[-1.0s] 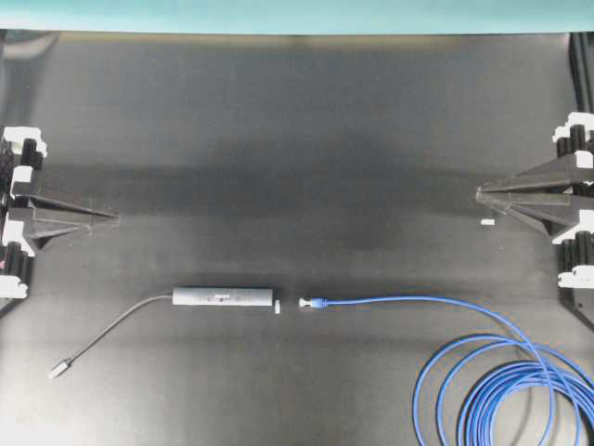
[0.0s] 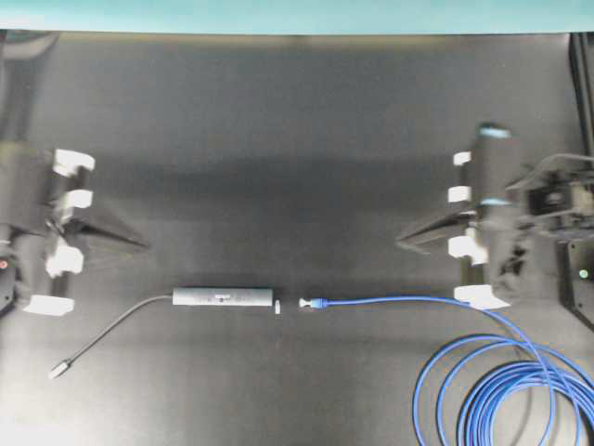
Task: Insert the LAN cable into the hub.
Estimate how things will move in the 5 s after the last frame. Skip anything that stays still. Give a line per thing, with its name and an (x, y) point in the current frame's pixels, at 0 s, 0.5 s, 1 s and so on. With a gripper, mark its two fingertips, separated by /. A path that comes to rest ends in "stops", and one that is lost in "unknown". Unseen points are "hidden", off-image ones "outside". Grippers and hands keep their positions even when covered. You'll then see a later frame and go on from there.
silver USB hub: (223, 296) (223, 296) (223, 296) (223, 296) (222, 294) (216, 291) (202, 289) (194, 286) (196, 288) (196, 288) (210, 287)
robot's left gripper: (168, 235)/(165, 254) (185, 236)/(178, 291) (212, 255)/(208, 308) (235, 259)/(232, 310) (250, 272)/(247, 321) (249, 285)/(248, 305) (235, 272)/(233, 294) (233, 270)/(231, 293) (232, 274)/(230, 296) (232, 273)/(230, 296) (247, 274)/(244, 297)
robot's right gripper: (396, 240)/(396, 229) (370, 267)/(371, 209) (351, 263)/(354, 203) (351, 263)/(354, 204) (351, 266)/(356, 207) (355, 273)/(359, 214) (348, 326)/(346, 269) (327, 332)/(326, 280) (320, 320)/(321, 275) (324, 315)/(324, 300) (299, 287)/(300, 271)

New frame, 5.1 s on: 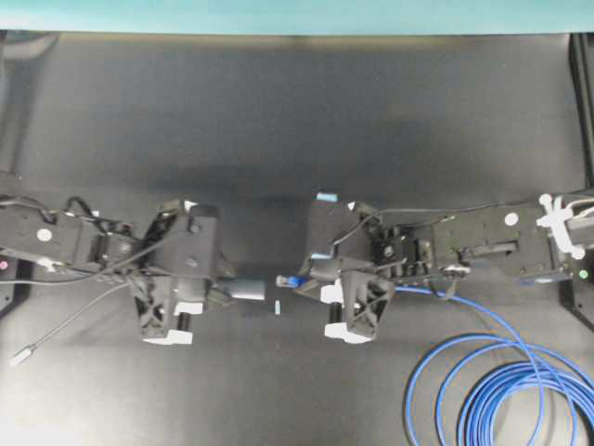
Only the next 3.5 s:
silver USB hub: (213, 287) (218, 278) (217, 279) (219, 279) (220, 280) (221, 281) (225, 282) (228, 283)
robot's left gripper: (251, 274)/(248, 298) (256, 265)/(254, 288) (257, 267)/(255, 290) (259, 267)/(257, 290) (263, 268)/(261, 291) (264, 268)/(262, 291) (273, 270)/(271, 293) (276, 269)/(273, 293)
robot's right gripper: (294, 286)/(295, 270) (290, 290)/(291, 274) (284, 288)/(285, 272) (287, 286)/(288, 270) (285, 287)/(286, 271) (280, 291)/(281, 275) (279, 295)/(280, 279) (275, 295)/(276, 280)

